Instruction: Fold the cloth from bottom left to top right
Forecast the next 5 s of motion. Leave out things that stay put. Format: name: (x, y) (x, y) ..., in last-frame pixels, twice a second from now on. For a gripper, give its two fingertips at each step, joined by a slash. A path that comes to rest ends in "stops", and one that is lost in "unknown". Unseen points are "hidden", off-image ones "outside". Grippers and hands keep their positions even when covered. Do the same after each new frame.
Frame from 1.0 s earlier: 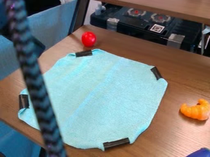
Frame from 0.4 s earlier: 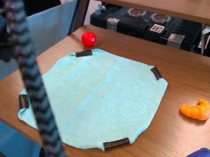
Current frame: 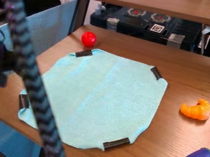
light blue cloth with black taped corners: (95, 99) (95, 99) (95, 99) (96, 99) (96, 99) (104, 96) (112, 95) (118, 92) (124, 90) (129, 87) (131, 86)
black robot gripper: (3, 86)/(30, 77) (9, 96)/(32, 85) (15, 106)/(35, 94) (22, 106)/(33, 99) (27, 106)/(31, 103) (46, 81)/(51, 78) (79, 75)/(84, 72) (101, 74)/(106, 71) (123, 72)/(128, 70) (146, 71)/(150, 69) (155, 68)/(170, 65)

